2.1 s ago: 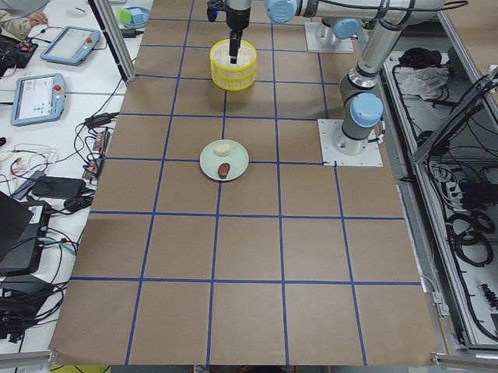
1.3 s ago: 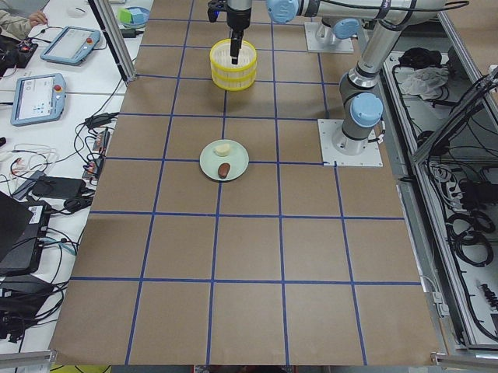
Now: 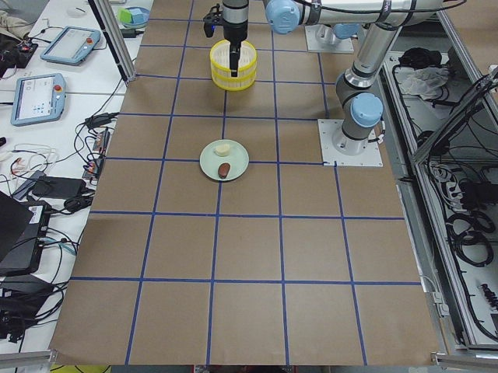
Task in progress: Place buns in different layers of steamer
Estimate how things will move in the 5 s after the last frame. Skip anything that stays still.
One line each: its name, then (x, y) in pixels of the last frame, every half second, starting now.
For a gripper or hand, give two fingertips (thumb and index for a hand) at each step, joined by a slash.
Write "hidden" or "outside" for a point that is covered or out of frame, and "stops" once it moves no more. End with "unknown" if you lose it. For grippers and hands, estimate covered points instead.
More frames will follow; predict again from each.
white bun: (223, 149) (223, 149) (223, 149) (223, 149) (223, 149) (223, 149) (223, 149) (220, 145) (214, 130) (210, 100) (210, 83)
yellow steamer layer: (233, 60) (233, 60) (231, 59) (229, 58) (228, 53) (229, 44) (229, 35) (230, 28) stops
robot's left gripper: (234, 82)/(235, 66) (231, 109)/(231, 93) (222, 129)/(222, 112) (217, 148)/(216, 130) (216, 153)/(215, 136) (218, 156)/(217, 139) (222, 156)/(221, 143) (221, 151)/(221, 148) (212, 133)/(212, 131) (208, 95)/(207, 93) (212, 70)/(211, 69)
robot's right gripper: (241, 1)/outside (230, 36)/(232, 26) (230, 48)/(232, 38) (231, 47)/(232, 42) (232, 43)/(232, 42) (231, 34)/(231, 33) (229, 19)/(229, 18) (230, 13)/(230, 12) stops

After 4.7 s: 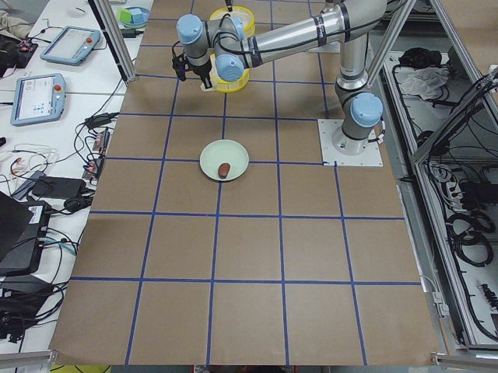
white bun: (208, 86) (212, 80) (216, 74) (219, 72) (219, 72) (219, 72) hidden hidden hidden hidden hidden
yellow steamer layer: (232, 26) (232, 26) (232, 26) (232, 27) (231, 27) (230, 31) (224, 40) (219, 49) (219, 56) (222, 58) (225, 59)
robot's left gripper: (209, 83)/(209, 82) (214, 65)/(213, 64) (220, 64)/(219, 62) (223, 65)/(220, 54) (221, 66)/(216, 47) (204, 78)/(202, 59) (200, 102)/(201, 84) (210, 135)/(216, 116) (216, 154)/(227, 136) (214, 164)/(228, 149) (214, 172)/(228, 157)
robot's right gripper: (230, 12)/(230, 11) (230, 12)/(230, 11) (230, 12)/(230, 11) (230, 12)/(230, 12) (230, 12)/(230, 12) (230, 16)/(230, 15) (229, 27)/(229, 26) (226, 36)/(226, 35) (227, 43)/(227, 42) (228, 44)/(229, 43) (231, 45)/(231, 44)

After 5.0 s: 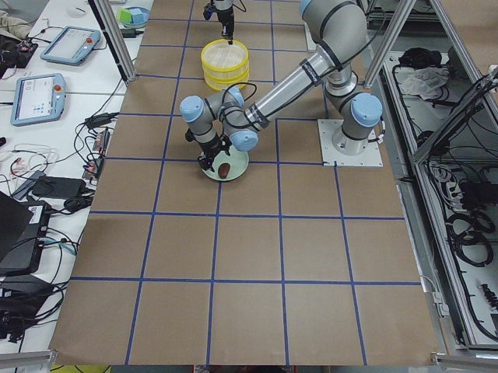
brown bun: (224, 169) (224, 169) (224, 169) (224, 169) (221, 150) (217, 122) (212, 93) (215, 75) (218, 66) (221, 65) (222, 65)
human hand: outside outside outside outside outside outside outside (27, 22)/(28, 28) (35, 18)/(38, 23) (52, 11)/(57, 13) (63, 6)/(71, 6)
robot's left gripper: (214, 172)/(228, 157) (216, 174)/(230, 159) (218, 176)/(232, 161) (220, 176)/(230, 165) (220, 169)/(225, 165) (213, 142)/(215, 140) (209, 99)/(211, 97) (215, 67)/(216, 64) (223, 51)/(224, 48) (223, 52)/(226, 42) (218, 59)/(224, 42)
robot's right gripper: (231, 45)/(231, 44) (231, 45)/(232, 42) (229, 44)/(233, 33) (229, 6)/outside outside outside stops

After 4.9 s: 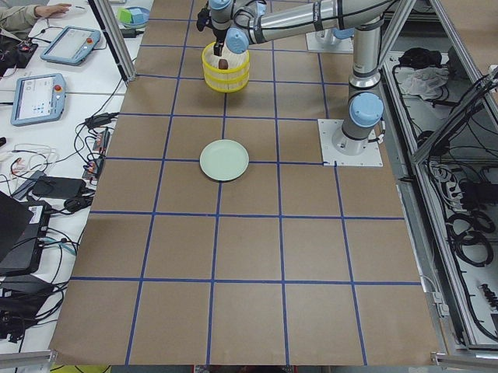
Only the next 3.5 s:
human hand: (64, 5)/(72, 5) (61, 6)/(68, 6) (58, 7)/(64, 7) stops
robot's left gripper: (220, 55)/(226, 38) (212, 72)/(216, 56) (213, 81)/(215, 66) (223, 81)/(225, 66) (228, 77)/(229, 62) (228, 76)/(230, 61) (228, 73)/(231, 58) (229, 72)/(231, 57)
robot's right gripper: outside outside outside (234, 10)/(237, 0) outside stops

